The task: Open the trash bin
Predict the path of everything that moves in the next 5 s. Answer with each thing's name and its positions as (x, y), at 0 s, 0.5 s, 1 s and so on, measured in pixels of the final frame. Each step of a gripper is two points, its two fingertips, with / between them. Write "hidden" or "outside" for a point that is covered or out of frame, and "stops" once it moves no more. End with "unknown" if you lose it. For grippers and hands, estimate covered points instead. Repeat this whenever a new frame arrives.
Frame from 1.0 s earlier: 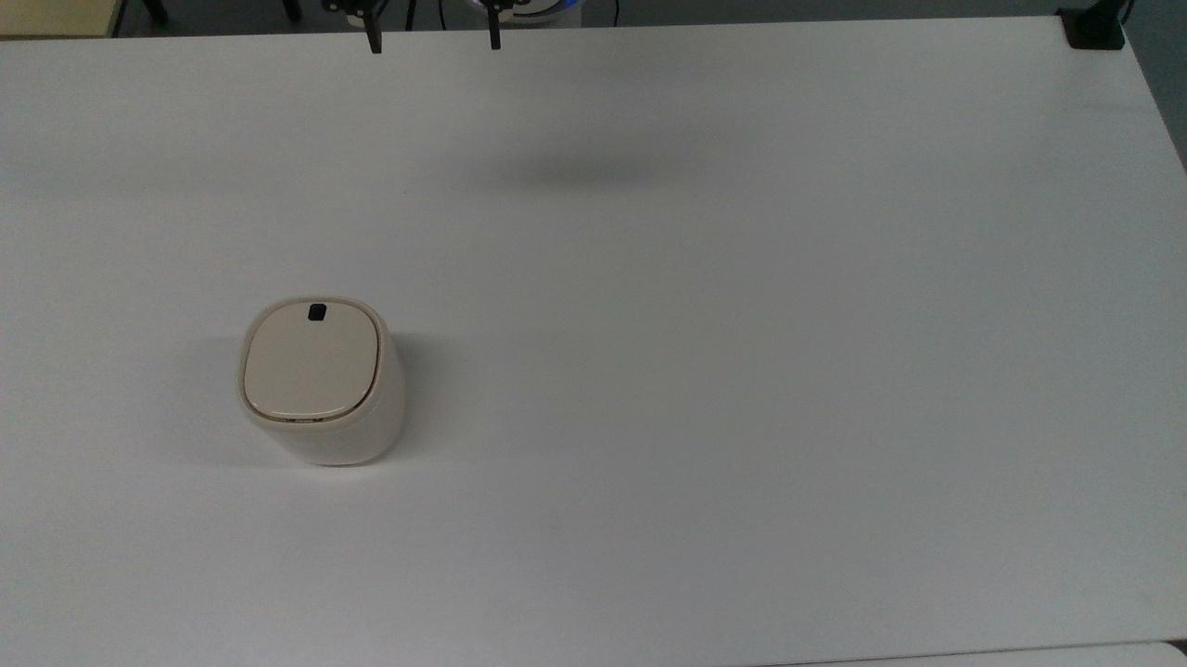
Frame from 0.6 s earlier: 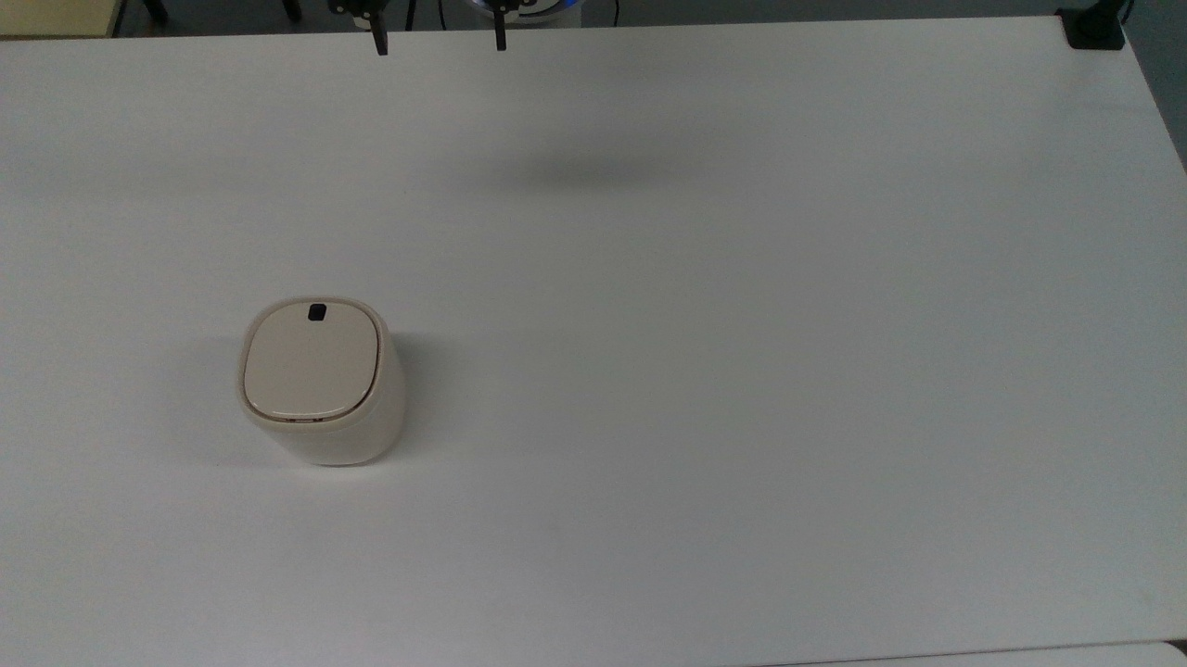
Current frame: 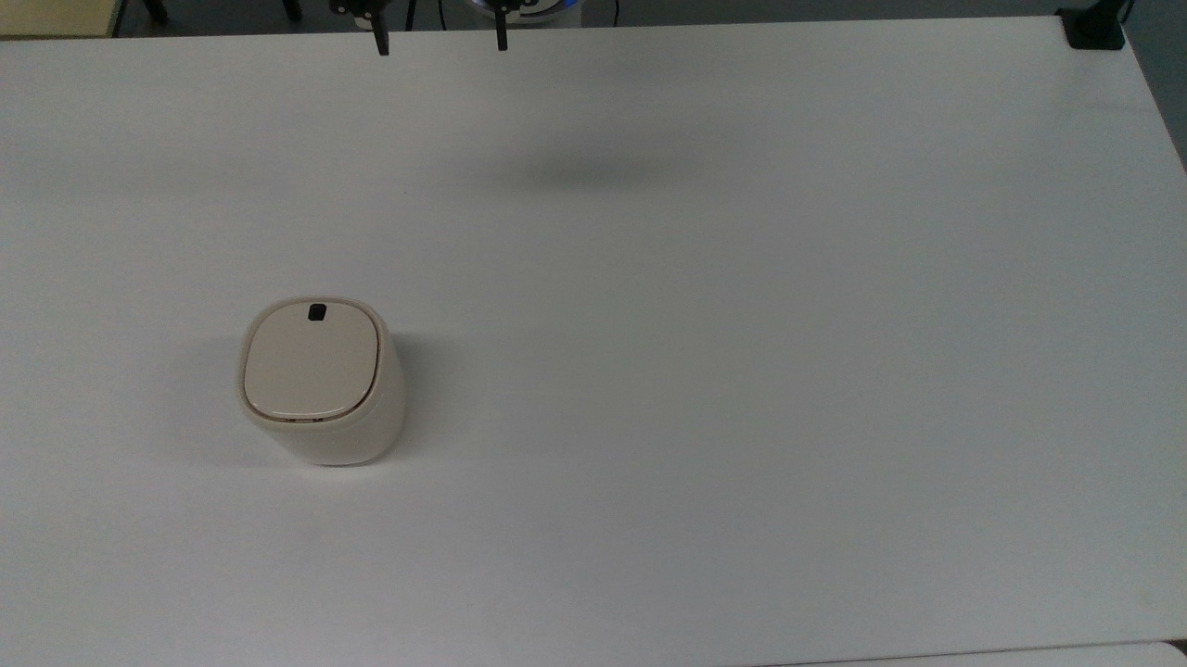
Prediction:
cream trash bin lid: (312, 359) (312, 359) (312, 359) (312, 359) (312, 359) (312, 359) (312, 360) (314, 361) (315, 363) (310, 361) (291, 382)
gripper: (391, 53)/(496, 50) (386, 57)/(492, 48) (338, 86)/(445, 83) (297, 155)/(337, 160) (294, 259)/(295, 259) (291, 291)/(292, 291) (300, 320)/(300, 321) (305, 323)/(305, 324) (307, 324)/(307, 325) (296, 316)/(297, 317) (317, 192)/(317, 192)

